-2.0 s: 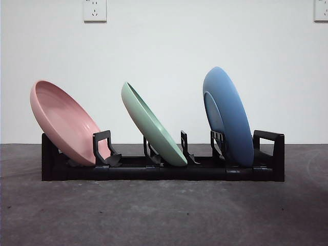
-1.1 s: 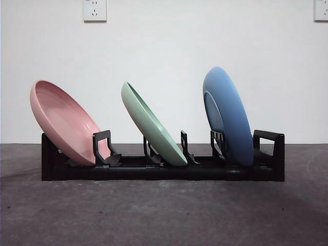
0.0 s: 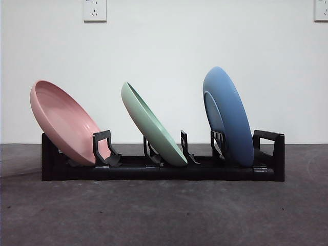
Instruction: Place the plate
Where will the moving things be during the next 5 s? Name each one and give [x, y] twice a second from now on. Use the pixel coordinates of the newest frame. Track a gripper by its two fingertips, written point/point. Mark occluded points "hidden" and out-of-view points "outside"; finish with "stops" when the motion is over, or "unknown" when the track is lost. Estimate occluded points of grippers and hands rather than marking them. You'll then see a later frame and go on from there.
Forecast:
blue plate: [229, 117] [229, 117] [229, 117] [225, 99] [217, 55] [222, 12] [274, 57] [211, 105] [163, 156] [154, 195] [152, 204]
right gripper: outside outside [223, 33]/[249, 53] [205, 60]/[225, 76] outside outside [304, 5]/[310, 3] [217, 80]/[221, 75] [159, 162]/[161, 155] [148, 206]/[153, 194] [141, 115]/[156, 117]

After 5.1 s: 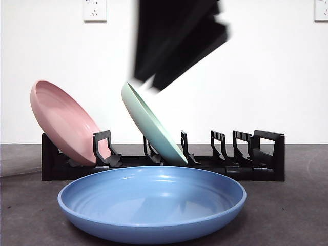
pink plate: [69, 124] [69, 124] [69, 123] [67, 109] [65, 51] [66, 28] [58, 60] [60, 105] [96, 147] [139, 185] [149, 192]
left gripper: outside [29, 55]/[67, 42] [27, 86]/[57, 85] [34, 71]/[40, 73] [23, 28]/[29, 31] outside [3, 9]/[11, 8] outside [28, 131]/[36, 129] [60, 160]/[69, 157] [28, 173]/[84, 153]
right gripper: [139, 81]/[157, 90] [274, 36]/[290, 45] [300, 15]/[316, 24] [305, 17]/[321, 25] [305, 17]/[321, 25] [305, 17]/[321, 25] [305, 17]/[322, 25] [306, 16]/[323, 24] [308, 15]/[325, 23] [309, 15]/[325, 23] [298, 16]/[314, 25]

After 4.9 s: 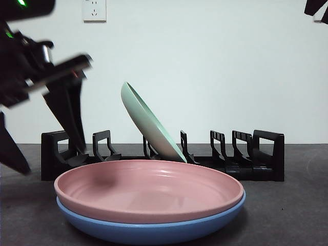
green plate: [152, 126] [152, 126] [152, 126] [152, 126] [159, 99] [174, 34] [189, 37] [154, 101] [151, 173] [149, 183] [149, 183]
right gripper: [308, 15]/[325, 23] [257, 21]/[273, 34] [158, 53]/[175, 67] [119, 83]/[131, 87] [121, 92]/[129, 91] outside [221, 3]/[223, 0] [180, 92]/[183, 85] [171, 186]/[173, 178] [145, 159]/[156, 145] [248, 94]/[263, 93]

